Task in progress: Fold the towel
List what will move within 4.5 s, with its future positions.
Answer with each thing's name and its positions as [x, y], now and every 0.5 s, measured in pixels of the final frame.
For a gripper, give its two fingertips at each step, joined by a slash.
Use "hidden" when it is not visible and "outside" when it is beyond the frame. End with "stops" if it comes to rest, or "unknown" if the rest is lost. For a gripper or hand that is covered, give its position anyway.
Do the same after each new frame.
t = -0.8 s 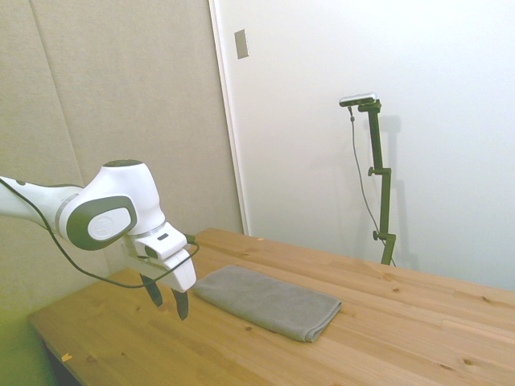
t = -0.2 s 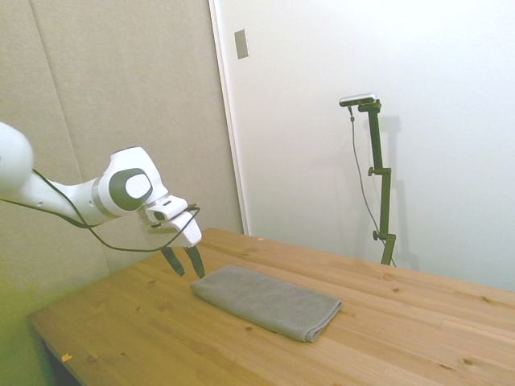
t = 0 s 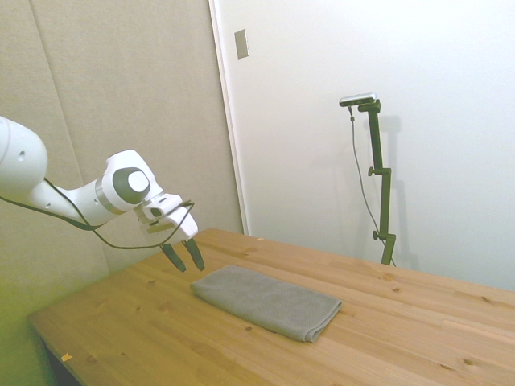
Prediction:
gray towel: [268, 302] [268, 302] [268, 302] [268, 302] [269, 303] [269, 303] [269, 299] [275, 296] [290, 304] [299, 310]
gripper: [202, 269]/[185, 270] [201, 264]/[186, 274] [203, 274]/[189, 283] [212, 280]/[197, 288] [211, 284]/[197, 291] [206, 290]/[198, 293] [204, 275]/[202, 275] [237, 246]/[237, 246] [280, 266]/[280, 266] [295, 279]/[295, 279]

